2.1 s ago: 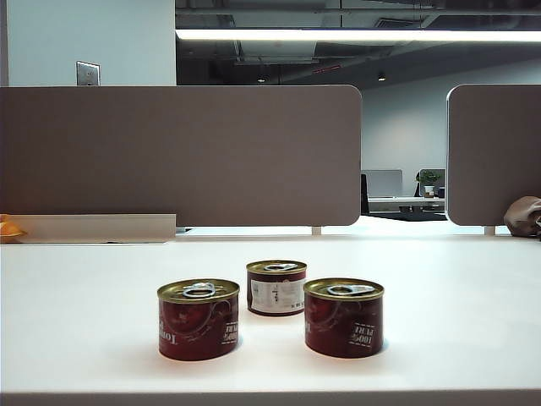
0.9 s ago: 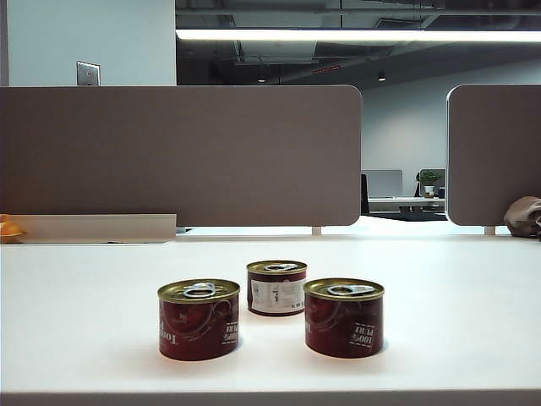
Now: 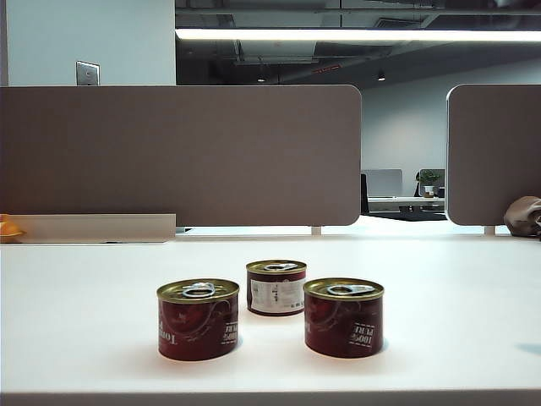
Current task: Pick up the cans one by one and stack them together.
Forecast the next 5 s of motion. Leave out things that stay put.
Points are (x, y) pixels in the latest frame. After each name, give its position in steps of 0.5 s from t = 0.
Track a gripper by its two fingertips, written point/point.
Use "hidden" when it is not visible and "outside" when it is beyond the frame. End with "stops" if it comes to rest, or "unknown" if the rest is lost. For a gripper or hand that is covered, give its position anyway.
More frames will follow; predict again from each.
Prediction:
dark red tomato can: (344, 317) (344, 317) (344, 317) (345, 317) (349, 313) (338, 285) (291, 204) (283, 244) (275, 248) stops
robot's left gripper: outside outside outside outside outside outside outside outside outside outside (109, 156)/(112, 152)
robot's right gripper: outside (327, 174)/(373, 181) (329, 228)/(378, 234) (317, 304)/(372, 286) (331, 326)/(378, 304) (323, 290)/(355, 281) (271, 203)/(305, 204) (260, 246)/(295, 244) (261, 256)/(312, 250) (287, 84)/(293, 86) outside

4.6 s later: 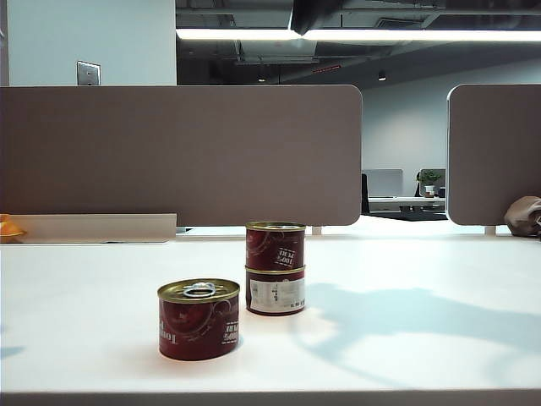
dark red tomato can: (199, 320) (199, 320) (199, 320) (199, 320) (198, 319) (193, 318) (173, 312) (190, 253) (222, 193) (251, 185) (263, 195)
robot's left gripper: outside (145, 180)/(149, 177) (167, 220)/(223, 198) (163, 281)/(219, 271) (164, 322)/(219, 322) (187, 323)/(244, 329) (181, 327)/(216, 336) (168, 323)/(200, 334) (232, 179)/(267, 172) (263, 170)/(298, 162) (266, 213)/(302, 207)
robot's right gripper: (299, 28)/(302, 30) outside outside outside stops

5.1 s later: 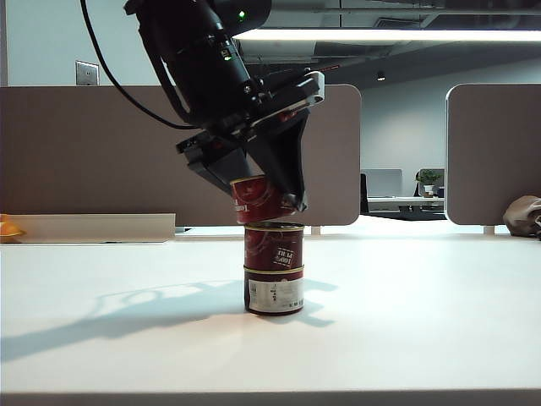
robot's left gripper: (267, 213)/(302, 207) (275, 219)/(311, 213) (278, 205)/(326, 194) (312, 52)/(316, 49) outside outside outside outside outside outside outside

